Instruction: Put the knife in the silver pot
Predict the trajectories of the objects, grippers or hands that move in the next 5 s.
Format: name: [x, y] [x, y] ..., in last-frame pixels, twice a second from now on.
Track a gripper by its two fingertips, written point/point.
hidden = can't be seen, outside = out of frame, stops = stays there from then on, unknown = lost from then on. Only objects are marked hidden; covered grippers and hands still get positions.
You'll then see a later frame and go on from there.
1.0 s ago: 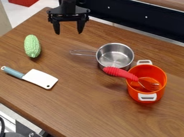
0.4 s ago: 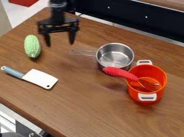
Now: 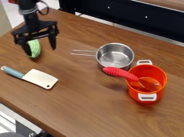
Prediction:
white toy cleaver with blue handle: [34, 78] [34, 78] [34, 78] [33, 78] [35, 77] [40, 72] [54, 66] [72, 58] [89, 51] [100, 52] [106, 58]
black robot gripper: [30, 56]/[54, 50] [10, 74]/[32, 63] [8, 87]/[26, 72] [11, 84]/[23, 74] [16, 80]/[22, 74] [21, 76]/[26, 70] [37, 70]/[41, 64] [55, 63]/[58, 57] [73, 57]/[75, 51] [84, 58]/[85, 52] [91, 64]/[92, 57]

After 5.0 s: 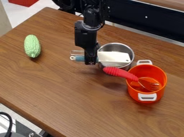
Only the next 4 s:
black robot gripper: [91, 64]/[92, 57] [91, 68]/[93, 53] [88, 66]/[92, 49] [77, 59]/[85, 45] [54, 62]/[72, 49] [44, 85]/[72, 80] [29, 94]/[55, 95] [28, 94]/[54, 95] [27, 94]/[53, 95]

